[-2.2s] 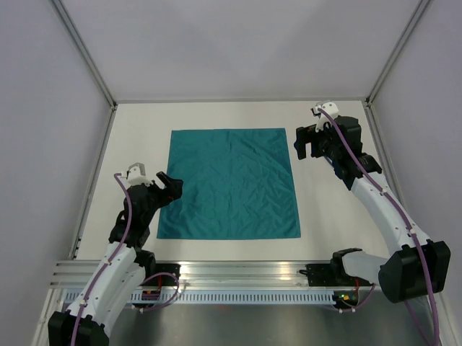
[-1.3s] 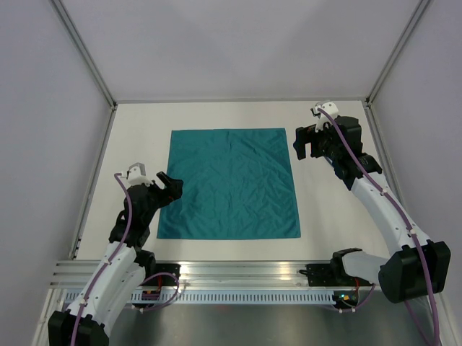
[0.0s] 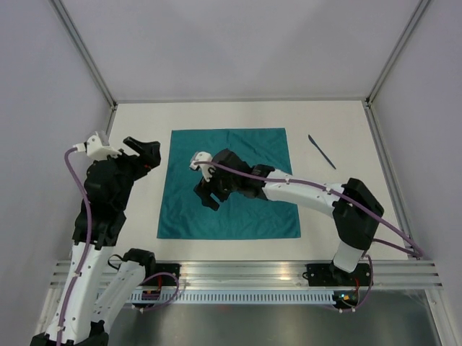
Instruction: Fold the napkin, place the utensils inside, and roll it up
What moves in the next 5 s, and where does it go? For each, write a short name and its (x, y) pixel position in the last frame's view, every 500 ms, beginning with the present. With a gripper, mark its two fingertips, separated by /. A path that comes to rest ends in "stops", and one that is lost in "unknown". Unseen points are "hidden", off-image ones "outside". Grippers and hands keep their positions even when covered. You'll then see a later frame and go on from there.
robot's left gripper: (138, 154)/(157, 142) (126, 144)/(147, 131) (122, 142)/(144, 128) (122, 143)/(144, 129) (119, 144)/(141, 130) stops
robot's right gripper: (204, 202)/(214, 184) (173, 233)/(178, 217) (166, 240)/(170, 226) (157, 245)/(161, 231) (158, 242)/(162, 229) (159, 236)/(160, 231) (162, 228)/(162, 228) (162, 227)/(162, 227) (164, 220)/(164, 220) (159, 221)/(161, 217) (157, 237)/(159, 229)

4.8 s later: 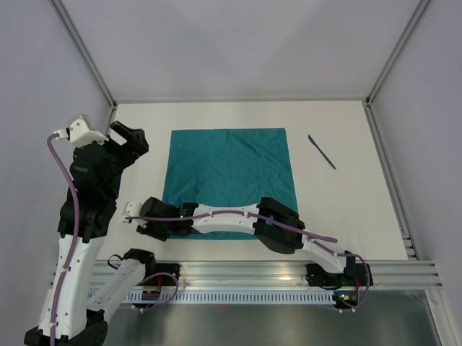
teal cloth napkin: (229, 185) (229, 185) (229, 185) (230, 185) (230, 184) (233, 182) (235, 180) (241, 177) (247, 172) (250, 169) (252, 166)
robot's left gripper: (118, 145)/(141, 130) (118, 145)/(140, 130) (117, 145)/(140, 130) (117, 145)/(140, 130) (118, 145)/(141, 131) (119, 144)/(142, 130) (123, 145)/(146, 132) (129, 146)/(151, 133) (133, 145)/(155, 133) stops
robot's right gripper: (154, 233)/(156, 227) (157, 236)/(160, 227) (158, 232)/(158, 232) (160, 227)/(160, 227) (160, 215)/(160, 215) (172, 199)/(172, 199) (197, 179)/(197, 179) (224, 158)/(224, 158) (248, 141)/(248, 141) (263, 134)/(263, 134) (274, 126)/(274, 126)

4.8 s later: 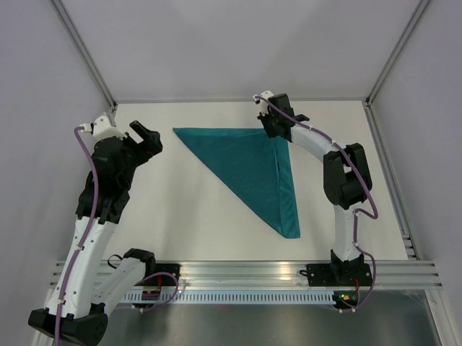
robot's left gripper: (135, 145)/(157, 133) (135, 145)/(157, 133) (136, 145)/(158, 134) (137, 146)/(159, 135) (137, 146)/(159, 134) (138, 147)/(160, 136) (138, 148)/(160, 136) (139, 150)/(161, 138) (147, 157)/(169, 148) stops
robot's right gripper: (270, 129)/(270, 129) (278, 121)/(278, 121) (280, 121)/(280, 121) (280, 118)/(280, 118) (281, 117)/(281, 117) (283, 120)/(283, 120) (283, 120)/(283, 120) (285, 118)/(296, 112) (328, 141)/(337, 139) (321, 153)/(329, 150) (321, 155)/(327, 153)

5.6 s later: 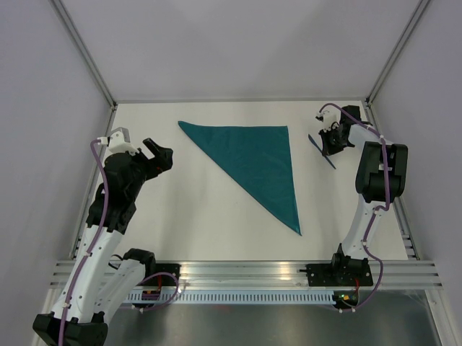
dark blue knife: (322, 151) (296, 152) (265, 153) (244, 162) (233, 170) stops
robot's left gripper: (149, 159)/(170, 150) (150, 159)/(170, 150) (150, 159)/(171, 150) (151, 159)/(172, 150) (151, 159)/(172, 150) (151, 159)/(172, 150) (152, 159)/(173, 151) (168, 156)/(188, 150) (249, 184)/(268, 200) (283, 218)/(292, 242) (296, 224)/(302, 243)
robot's right gripper: (324, 154)/(324, 154) (319, 154)/(319, 154) (276, 154)/(276, 154) (238, 167)/(238, 167) (236, 167)/(236, 167) (233, 171)/(233, 171) (232, 171)/(234, 169) (234, 160)/(240, 157) (314, 132)/(322, 133) stops

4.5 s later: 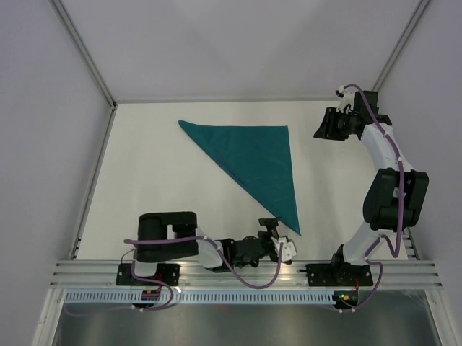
robot's left gripper: (283, 218)/(292, 242) (296, 224)/(302, 242) (298, 224)/(301, 234) (304, 233)/(304, 233) (311, 238)/(311, 238) (293, 197)/(293, 197) (259, 169)/(259, 169) (240, 160)/(240, 160) (232, 156)/(232, 156) (228, 159)/(228, 159) (220, 161)/(226, 157)

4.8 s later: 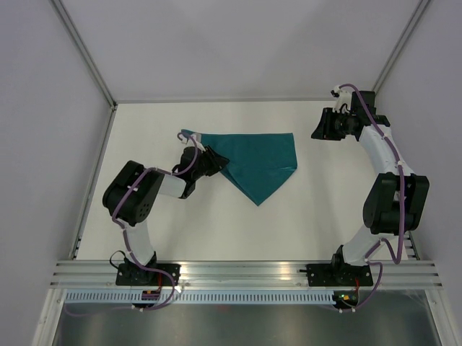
teal cloth napkin: (252, 159) (252, 159) (252, 159) (252, 159) (254, 161) (254, 164) (256, 166) (261, 168) (265, 169) (270, 170) (271, 170)
robot's left gripper: (224, 162)/(228, 160) (202, 148)/(210, 142) (179, 141)/(186, 133) (182, 138)/(187, 133) (185, 138)/(185, 138) (180, 155)/(180, 155) (204, 139)/(204, 139) (261, 164)/(261, 164) (269, 185)/(269, 185) (278, 198)/(278, 198) (279, 200)/(282, 205)
robot's right gripper: (313, 136)/(318, 136) (313, 136)/(318, 136) (312, 135)/(318, 136) (313, 135)/(318, 135) (313, 135)/(317, 135) (308, 139)/(313, 139) (302, 143)/(306, 143) (302, 143)/(306, 142) (298, 145)/(302, 144) stops

